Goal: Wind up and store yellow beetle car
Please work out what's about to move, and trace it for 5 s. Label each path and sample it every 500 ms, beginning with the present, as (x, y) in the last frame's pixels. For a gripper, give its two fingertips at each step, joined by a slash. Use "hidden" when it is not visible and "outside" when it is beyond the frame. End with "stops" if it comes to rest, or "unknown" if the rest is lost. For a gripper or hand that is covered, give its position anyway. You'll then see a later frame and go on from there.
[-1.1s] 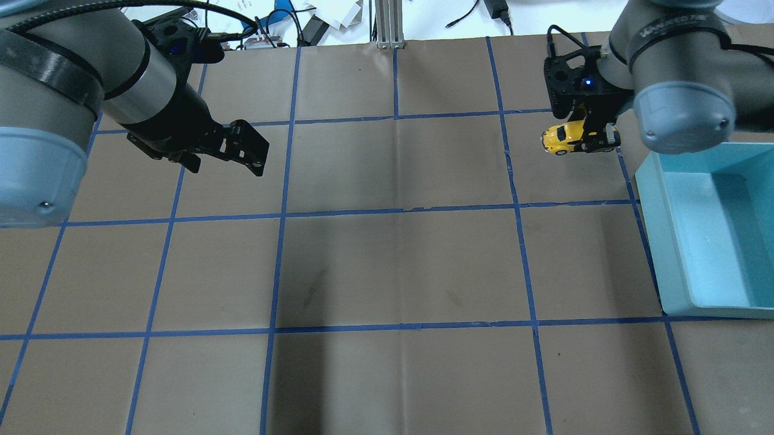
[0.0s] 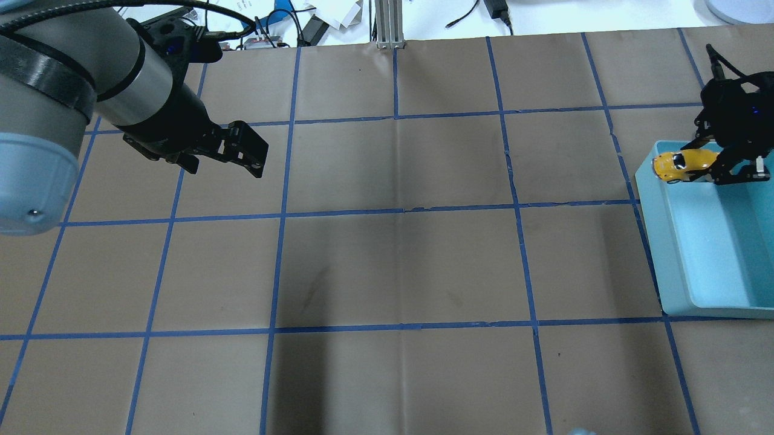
yellow toy beetle car: (691, 166) (707, 183) (724, 200) (734, 214) (727, 220) (720, 230) (715, 239) (714, 243) stops
robot's left gripper: (204, 171)/(262, 174) (200, 168)/(259, 172) (202, 171)/(261, 174) (203, 171)/(262, 173) (198, 166)/(256, 167) (192, 165)/(252, 162) (173, 166)/(235, 166) (174, 174)/(238, 172) (173, 178)/(237, 176) stops
robot's right gripper: (692, 176)/(685, 151) (730, 201)/(721, 175) (740, 217)/(730, 193) (741, 225)/(731, 202) (732, 232)/(722, 210) (730, 239)/(720, 217) (733, 244)/(720, 215) (744, 246)/(725, 204) (765, 228)/(752, 182) (759, 187)/outside (720, 133)/(762, 112)

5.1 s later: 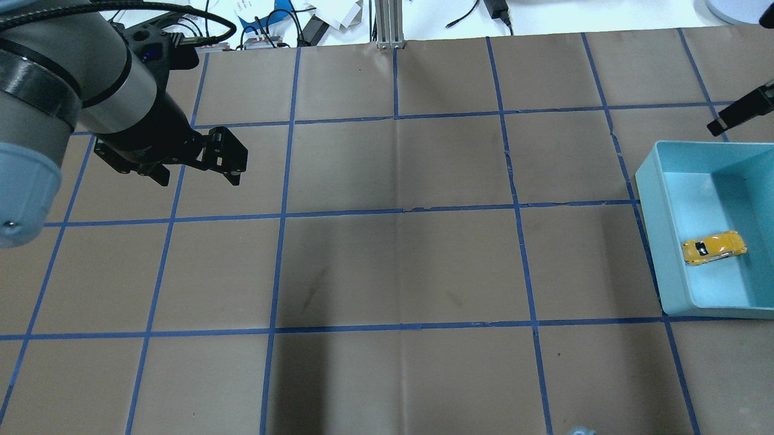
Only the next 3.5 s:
robot's right gripper: (713, 128)/(757, 108) (646, 106)/(699, 94) (583, 106)/(640, 100) (533, 119)/(593, 118) (535, 128)/(596, 125) (536, 129)/(597, 125) (536, 133)/(597, 129) (541, 134)/(602, 129)

